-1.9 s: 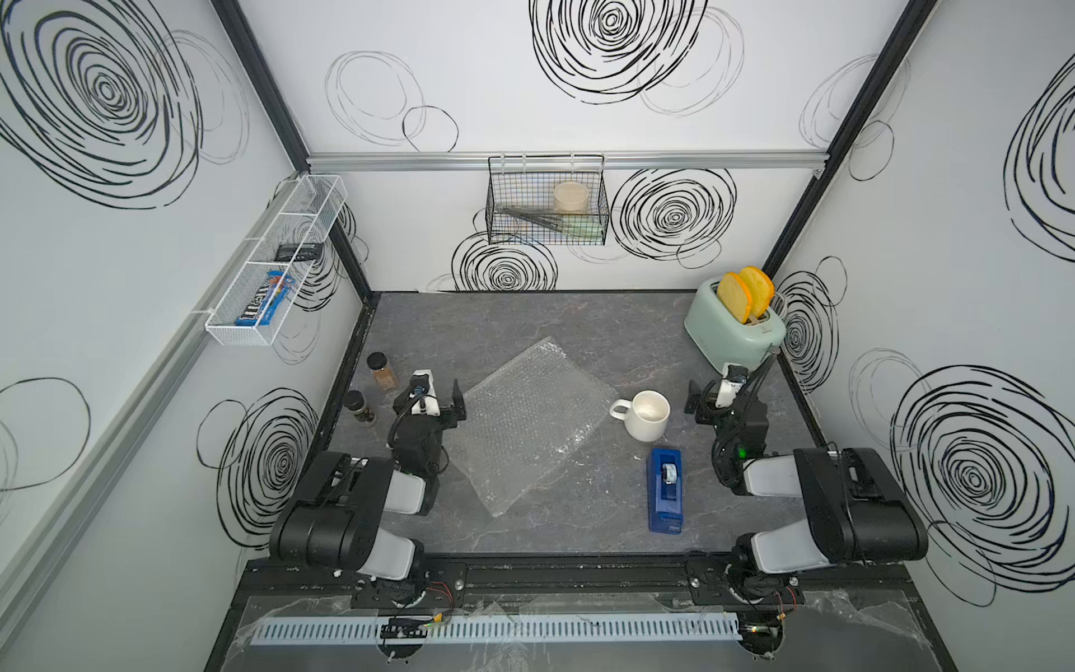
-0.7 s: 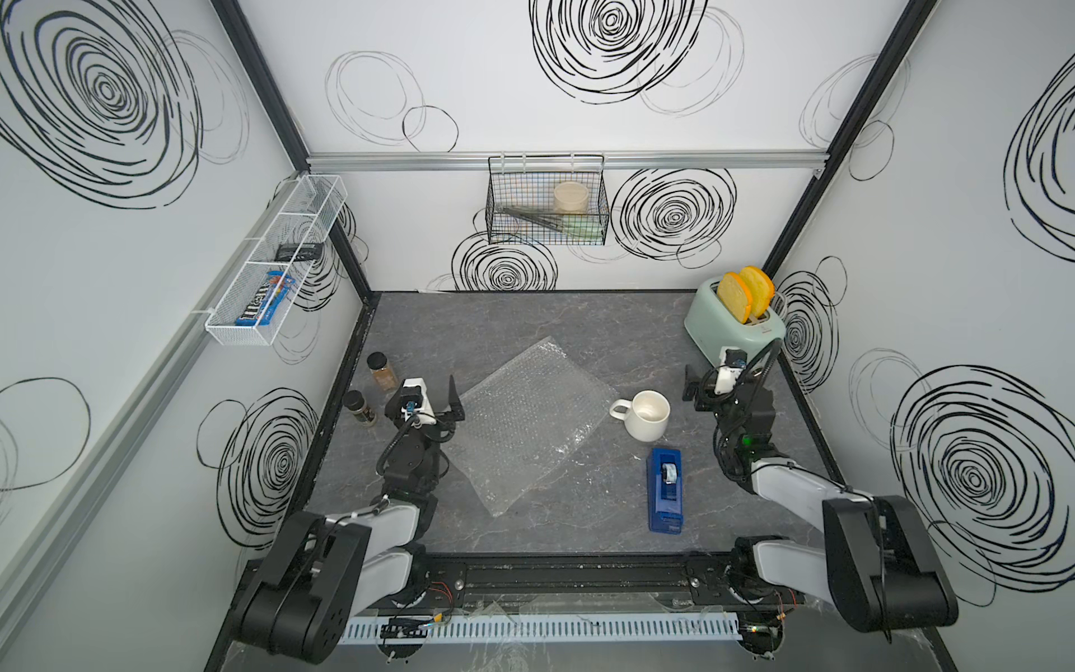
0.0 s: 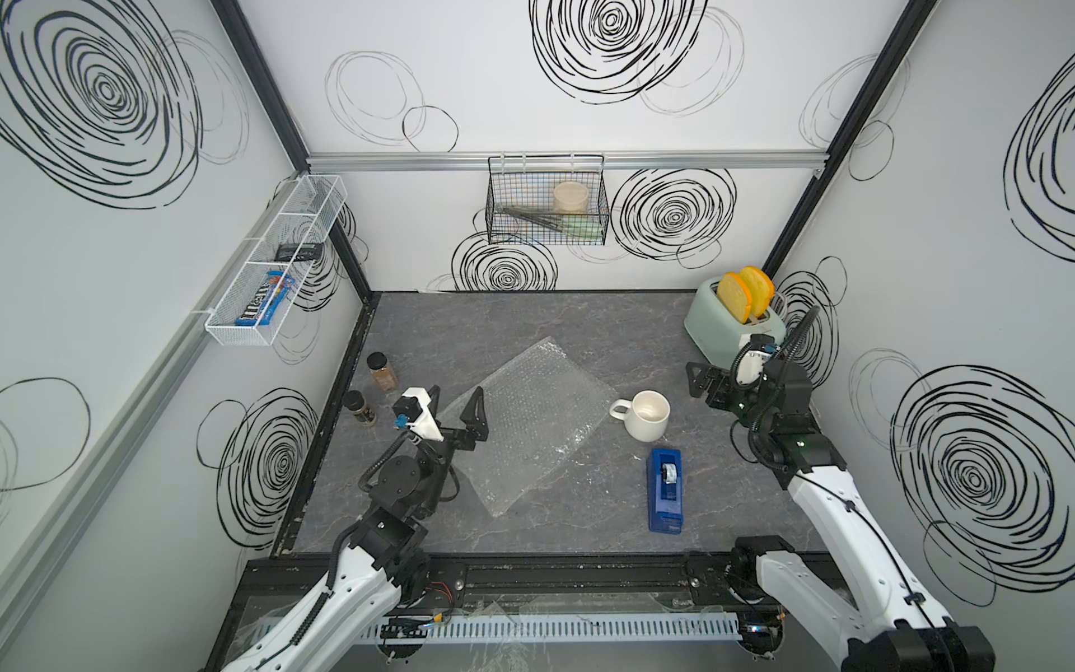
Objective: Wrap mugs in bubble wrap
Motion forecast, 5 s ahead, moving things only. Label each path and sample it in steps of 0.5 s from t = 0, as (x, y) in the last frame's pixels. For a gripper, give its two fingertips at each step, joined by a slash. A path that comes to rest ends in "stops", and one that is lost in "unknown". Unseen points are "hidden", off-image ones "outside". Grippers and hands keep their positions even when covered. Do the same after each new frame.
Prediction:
white mug: (645, 415) (645, 415) (645, 415) (637, 404) (583, 403) (528, 409) (516, 409) (517, 413) (519, 418) stops
left gripper: (435, 386)/(480, 386) (418, 408)/(459, 395) (417, 409)/(455, 395) (417, 410)/(454, 395) (416, 412)/(451, 396) (415, 414)/(447, 398) (415, 415)/(445, 400) (416, 416)/(445, 401) (417, 417)/(446, 402) (418, 419)/(444, 406) (418, 420)/(437, 413)
right gripper: (687, 363)/(729, 361) (653, 405)/(662, 418) (652, 402)/(658, 414) (645, 391)/(650, 401) (590, 392)/(596, 399) (534, 399)/(541, 404) (523, 397)/(529, 402) (523, 402)/(530, 407) (523, 407)/(534, 412) (529, 402)/(546, 411) (547, 383)/(567, 400)

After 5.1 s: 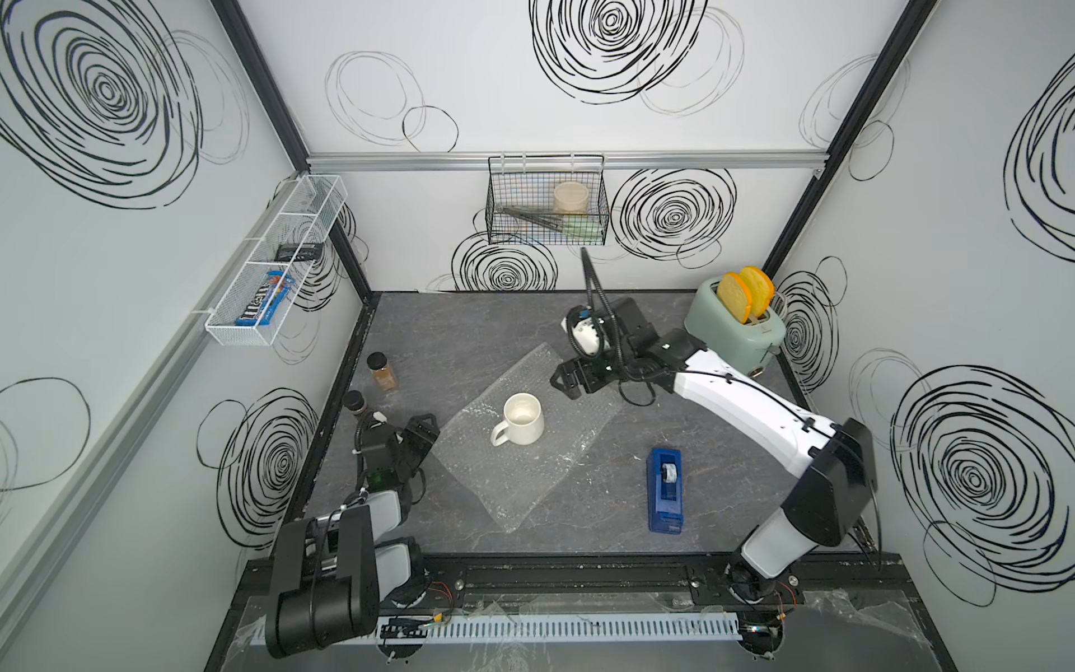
clear bubble wrap sheet: (527, 433) (527, 433) (527, 433) (527, 433) (533, 430) (540, 429) (546, 428) stops
left gripper: (418, 420)/(435, 415) (422, 423)/(439, 418) (428, 427)/(445, 423) (438, 433)/(443, 433) (462, 414)/(467, 414) (499, 411)/(503, 412) (537, 412)/(541, 415) (543, 407)/(546, 410) (549, 403)/(553, 407) stops
right gripper: (551, 380)/(571, 398) (559, 388)/(583, 407) (564, 395)/(591, 413) (564, 398)/(593, 418) (566, 406)/(594, 423) (566, 418)/(593, 433) (566, 432)/(591, 445) (551, 472)/(586, 494) (548, 499)/(583, 522) (531, 518)/(556, 543) (521, 509)/(527, 538)

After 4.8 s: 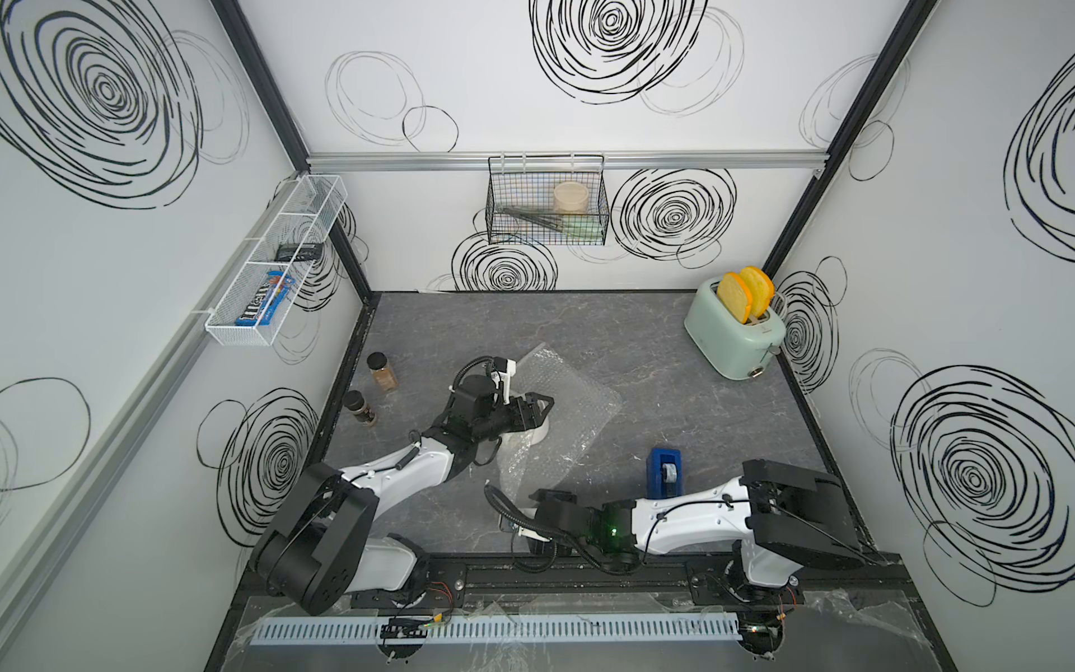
clear bubble wrap sheet: (549, 427) (549, 427) (549, 426) (549, 417) (549, 408) (548, 406) (547, 403) stops
left gripper: (551, 398)/(554, 402) (551, 398)/(554, 402) (551, 397)/(554, 401) (551, 396)/(554, 399) (551, 395)/(554, 398) (550, 395)/(553, 398) (548, 394)/(552, 397) (545, 392)/(548, 398) (540, 391)/(543, 403) (529, 397)/(533, 408) (520, 401)/(525, 412)
right gripper: (522, 511)/(529, 541) (519, 507)/(524, 534) (516, 508)/(520, 522) (532, 480)/(535, 486) (543, 441)/(547, 446) (541, 423)/(544, 428) (542, 414)/(545, 419) (539, 407)/(542, 412) (532, 402)/(536, 407) stops

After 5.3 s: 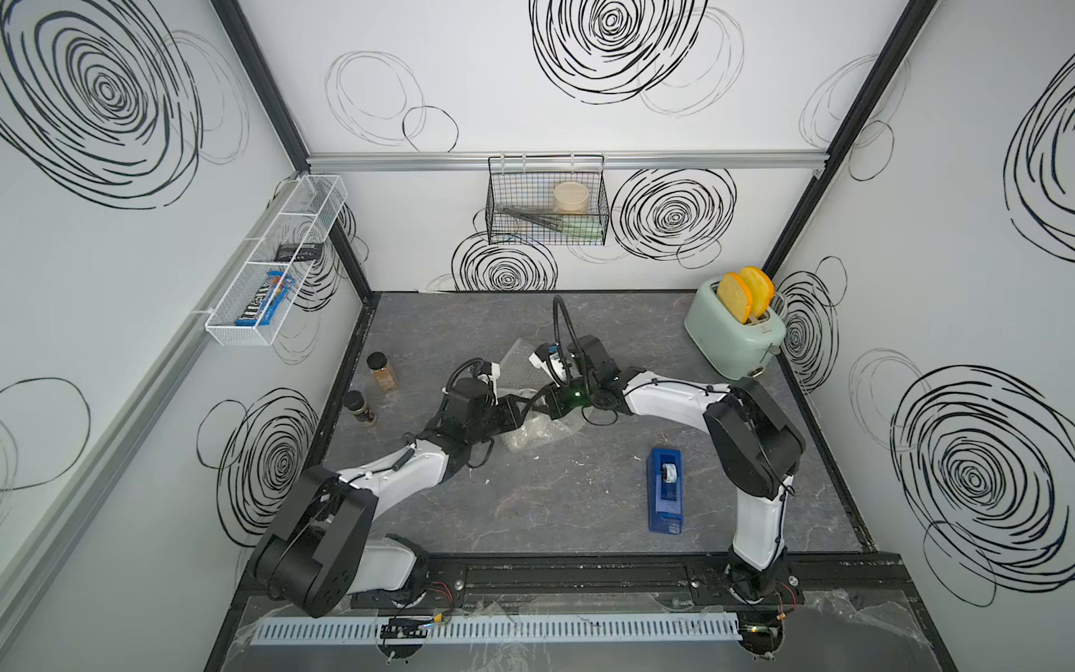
white mug: (522, 413) (524, 412) (526, 410) (526, 408) (526, 408) (526, 408) (537, 404) stops
left gripper: (517, 402)/(521, 412) (526, 400)/(527, 405) (527, 397)/(529, 402) (529, 395)/(531, 400) (529, 395)/(531, 400) (529, 395)/(531, 400) (539, 391)/(541, 396) stops
right gripper: (527, 402)/(531, 407) (534, 386)/(541, 395) (602, 383)/(615, 396) (598, 388)/(611, 396) (591, 373)/(605, 385) (595, 381)/(598, 385) (597, 379)/(601, 382) (569, 382)/(573, 386) (540, 387)/(543, 392) stops

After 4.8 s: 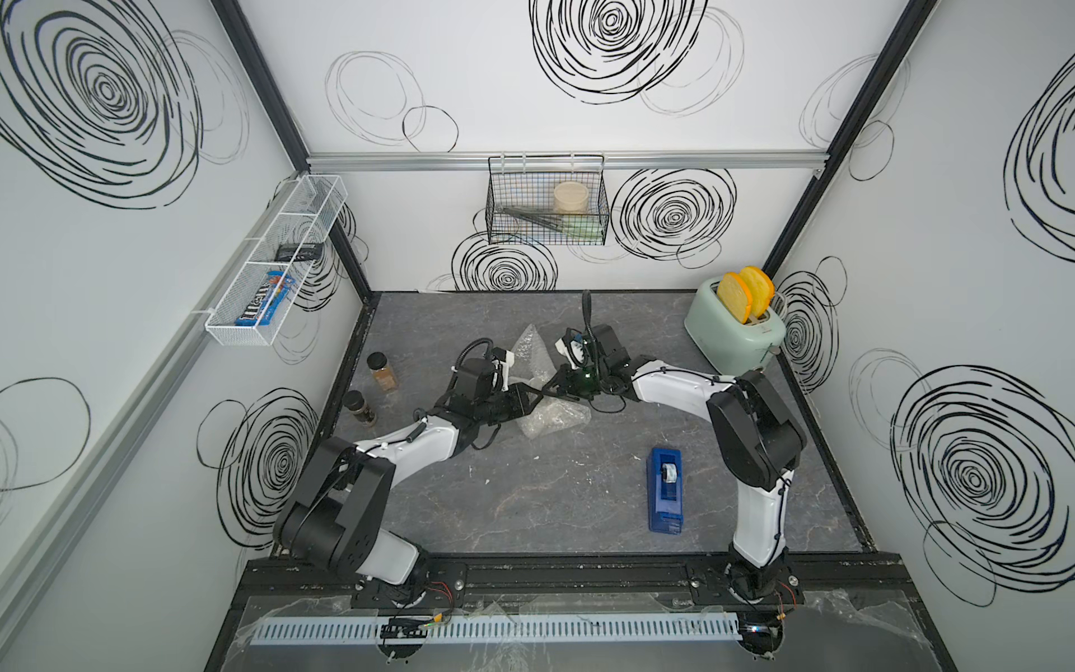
left gripper: (539, 390)/(541, 395) (538, 395)/(539, 400) (536, 400)/(538, 405) (538, 397)/(540, 402) (543, 394)/(545, 400) (551, 378)/(551, 390) (553, 371)/(551, 380) (551, 370)/(553, 381) (564, 373)/(564, 381) (564, 371)/(564, 381) (549, 352)/(562, 364)
right gripper: (541, 388)/(544, 393) (541, 388)/(544, 393) (541, 388)/(544, 393) (541, 380)/(544, 385) (542, 382)/(546, 387) (547, 383)/(550, 388) (548, 383)/(551, 388) (556, 373)/(563, 385) (561, 375)/(566, 385) (558, 376)/(563, 386) (553, 378)/(557, 385)

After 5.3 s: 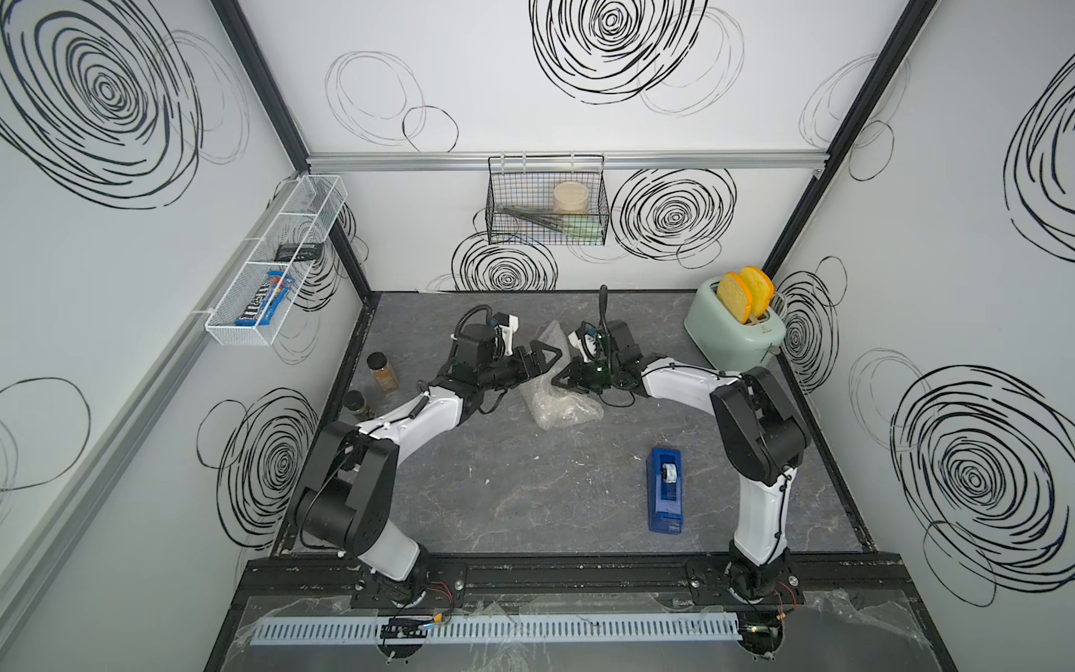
left gripper: (539, 341)/(561, 353) (497, 324)/(519, 336) (506, 348)/(525, 358) (517, 378)/(531, 387) (546, 392)/(556, 402) (538, 380)/(552, 390) (499, 335)/(518, 344) (497, 321)/(519, 331) (510, 320)/(532, 330) (513, 331)/(526, 338) (514, 339)/(519, 343)

